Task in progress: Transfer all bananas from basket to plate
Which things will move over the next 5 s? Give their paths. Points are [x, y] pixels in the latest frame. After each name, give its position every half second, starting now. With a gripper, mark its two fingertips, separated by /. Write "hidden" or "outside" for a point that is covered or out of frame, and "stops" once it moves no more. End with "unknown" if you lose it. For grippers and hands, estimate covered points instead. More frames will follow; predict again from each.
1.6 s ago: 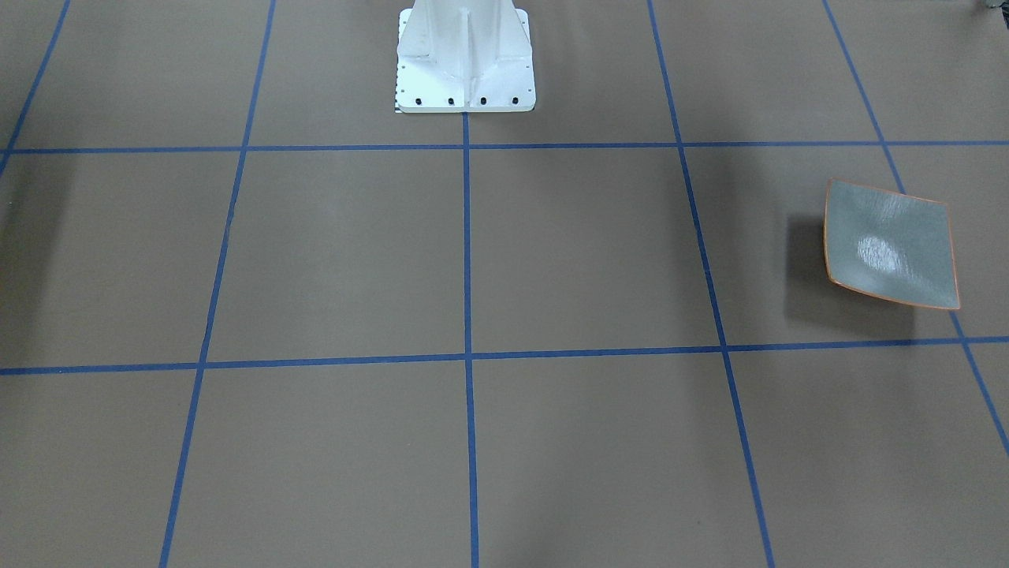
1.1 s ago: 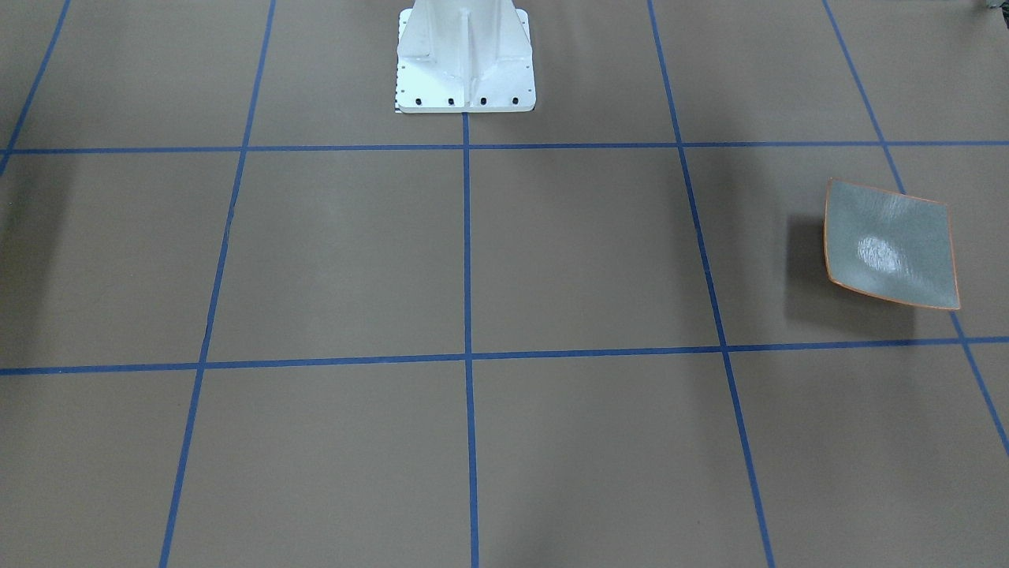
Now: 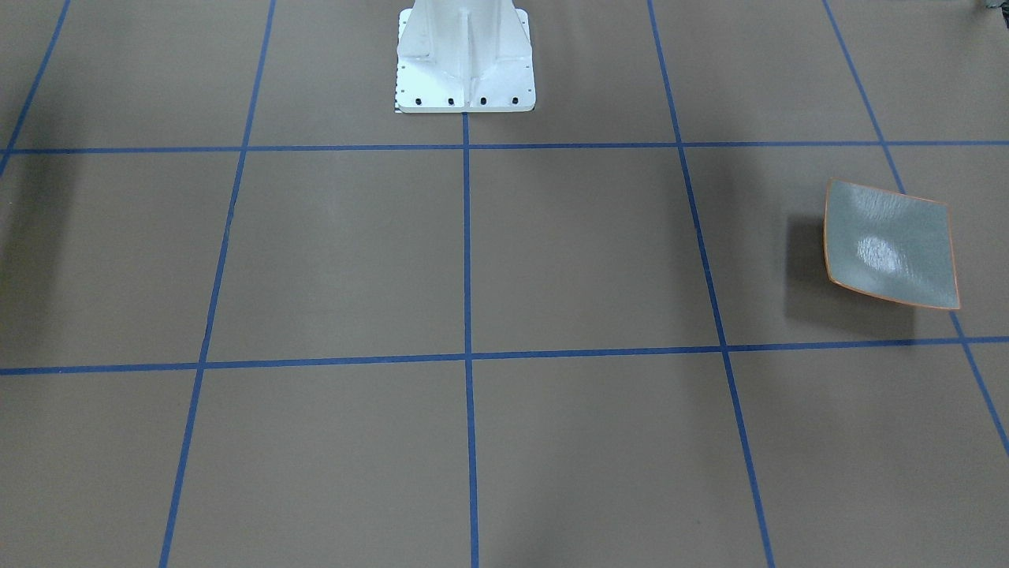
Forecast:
yellow banana: hidden hidden hidden hidden hidden hidden hidden hidden [18, 301] [116, 311] [215, 321]
robot's left gripper: outside outside outside outside outside outside outside outside/[991, 268] [934, 338]/[863, 303] [736, 329]/[674, 292] [521, 243]/[471, 188]
robot's right gripper: outside outside outside outside outside outside outside outside outside [105, 391]/[87, 386] [243, 370]/[224, 369]

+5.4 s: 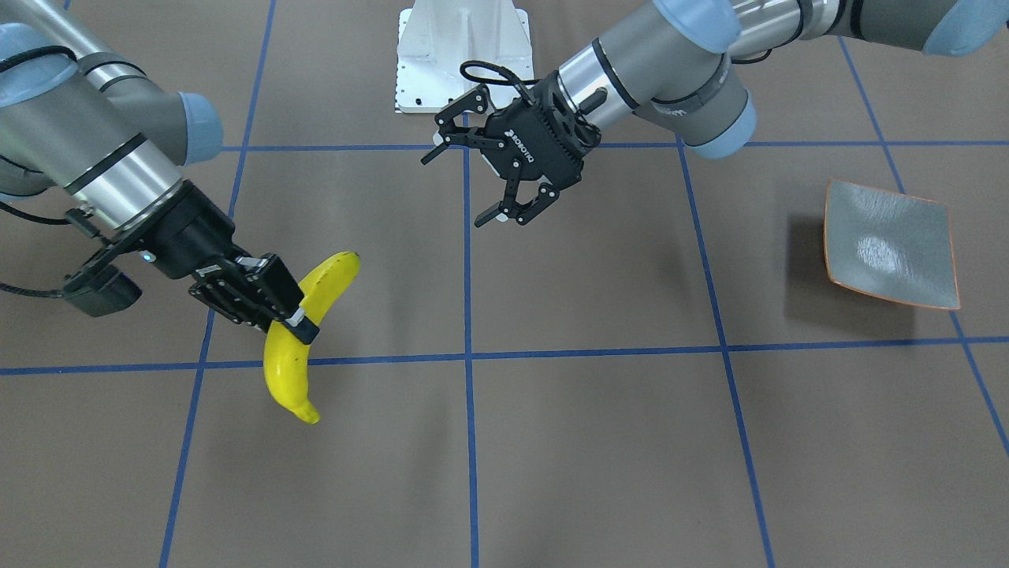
yellow banana: [300, 330] [368, 285] [395, 257] [418, 232] [437, 235] [455, 238] [511, 243] [656, 253] [801, 262] [894, 262] [949, 253]
robot's left gripper: [463, 213]/[415, 155] [457, 212]/[408, 157] [457, 217]/[409, 165] [440, 206]/[409, 173] [427, 192]/[408, 170] [433, 196]/[414, 176] [494, 210]/[475, 193] [617, 219]/[599, 206] [772, 236]/[752, 225] [899, 249]/[876, 240] [934, 231]/[911, 224]
robot's right gripper: [343, 320]/[322, 325] [407, 267]/[385, 276] [431, 232]/[409, 241] [436, 225]/[413, 235] [437, 226]/[413, 237] [426, 227]/[373, 250] [300, 300]/[240, 308] [122, 367]/[46, 367] outside outside outside

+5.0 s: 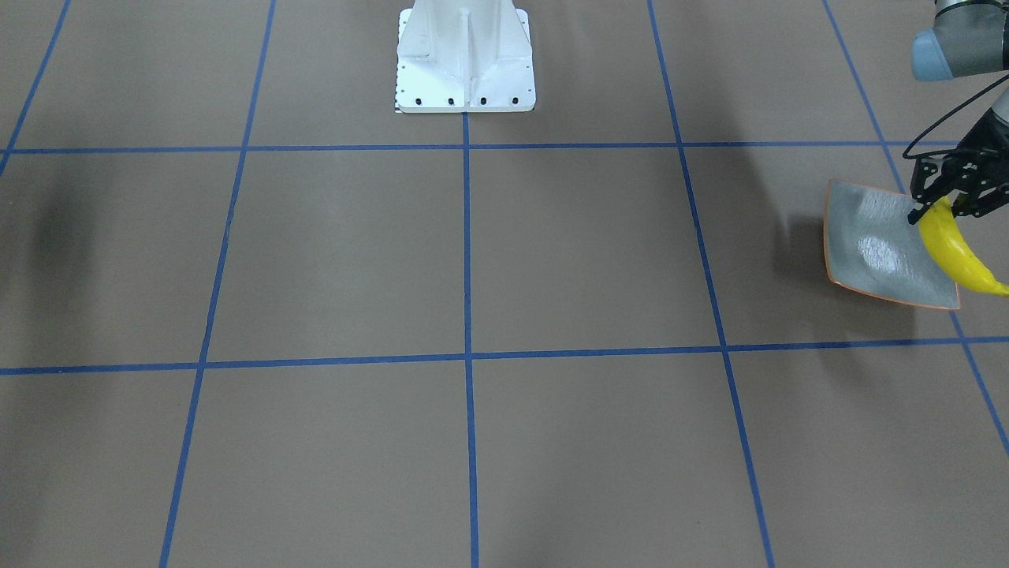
yellow banana: [952, 252] [914, 247] [875, 241] stops
robot's left gripper: [934, 230]/[912, 223] [939, 219]/[917, 213] [948, 222]/[911, 210] [958, 230]/[902, 208] [943, 262]/[885, 236] [937, 278]/[878, 250] stops

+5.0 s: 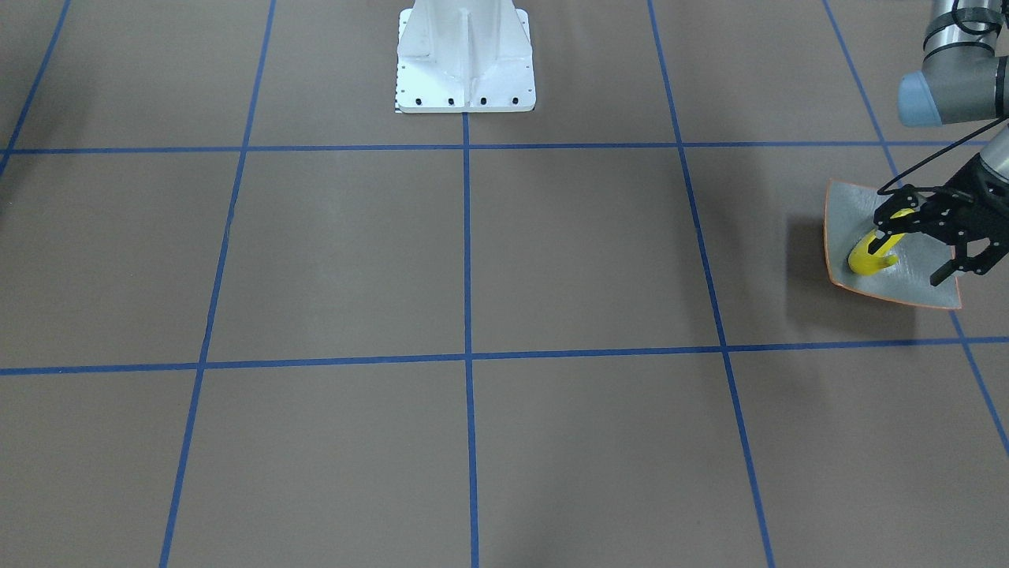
yellow banana: hidden hidden hidden hidden hidden [150, 330] [199, 311] [284, 278] [370, 245] [394, 227] [401, 220]
robot's left gripper: [930, 281]/[872, 251] [930, 281]/[872, 252] [929, 283]/[871, 254] [914, 299]/[854, 273] [824, 318]/[766, 291] [637, 282]/[582, 241] [510, 244]/[452, 197] [468, 221]/[412, 173] [450, 204]/[397, 155] [444, 195]/[391, 145] [440, 192]/[392, 145]
robot's right gripper: outside outside outside outside outside [112, 337]/[85, 336] [277, 291]/[251, 291] [378, 241]/[352, 246] [398, 220]/[373, 228] [407, 210]/[381, 219] [417, 202]/[391, 211]

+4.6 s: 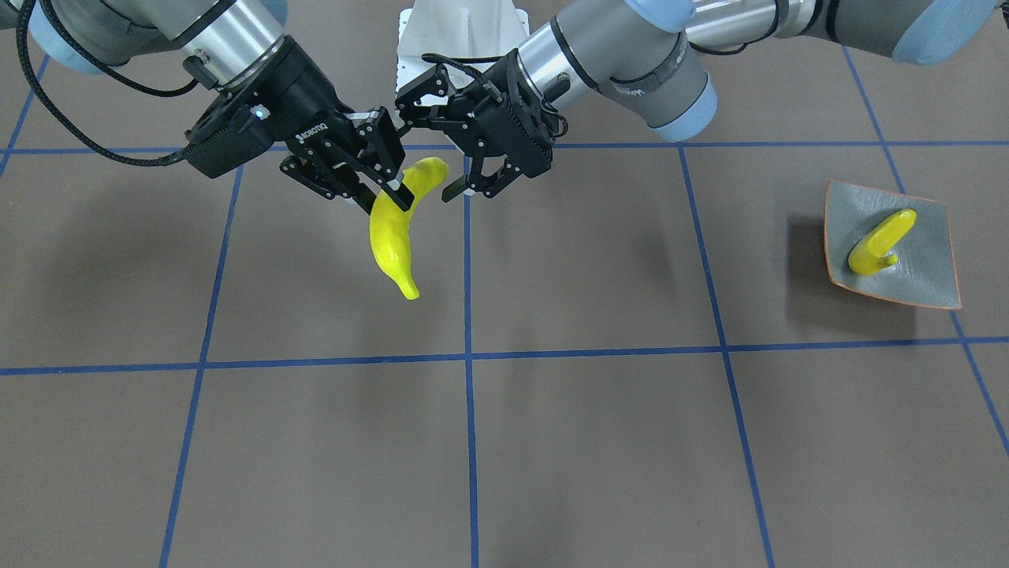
yellow banana: [397, 224] [402, 219] [415, 219] [434, 220] [468, 221] [587, 220] [746, 218] [905, 217] [939, 222] [909, 231] [880, 239]
robot's left gripper: [443, 194]/[391, 143] [438, 191]/[392, 146] [420, 180]/[398, 159] [429, 185]/[408, 164] [494, 188]/[474, 170] [637, 206]/[618, 190] [830, 220]/[807, 205] [951, 210]/[924, 198] [973, 210]/[948, 199] [916, 215]/[894, 203] [895, 218]/[873, 206]
robot's right gripper: [410, 208]/[385, 217] [417, 200]/[392, 210] [420, 198]/[391, 211] [404, 199]/[345, 227] [265, 325]/[200, 337] [89, 412]/[13, 422] outside outside stops

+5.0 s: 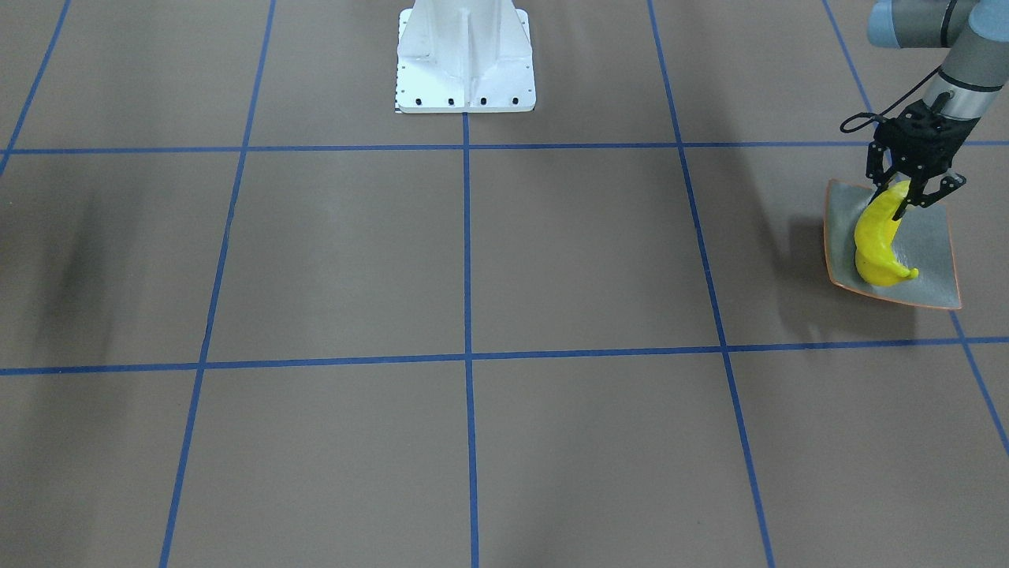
robot's left gripper: [895, 219]/[873, 206] [908, 226]/[860, 199] [887, 249]/[834, 217] [876, 267]/[820, 231] stops

